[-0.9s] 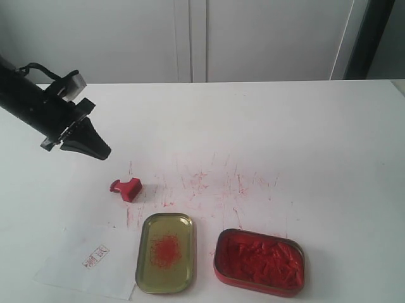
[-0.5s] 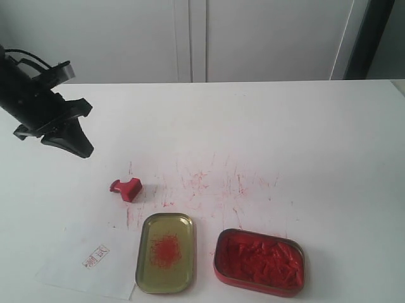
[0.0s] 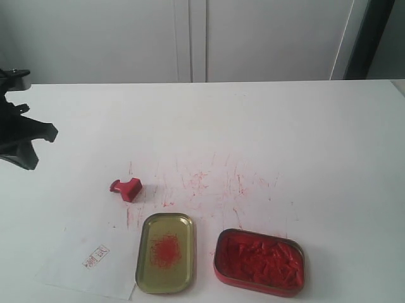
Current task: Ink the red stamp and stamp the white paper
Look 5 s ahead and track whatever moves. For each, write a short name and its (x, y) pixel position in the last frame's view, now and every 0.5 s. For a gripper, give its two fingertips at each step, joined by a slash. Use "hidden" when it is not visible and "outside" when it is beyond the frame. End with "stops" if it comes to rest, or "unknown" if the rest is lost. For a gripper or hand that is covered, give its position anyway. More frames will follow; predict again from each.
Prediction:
robot's left gripper: (34, 164)/(36, 164) (2, 172)/(5, 172) outside outside outside outside outside outside outside stops

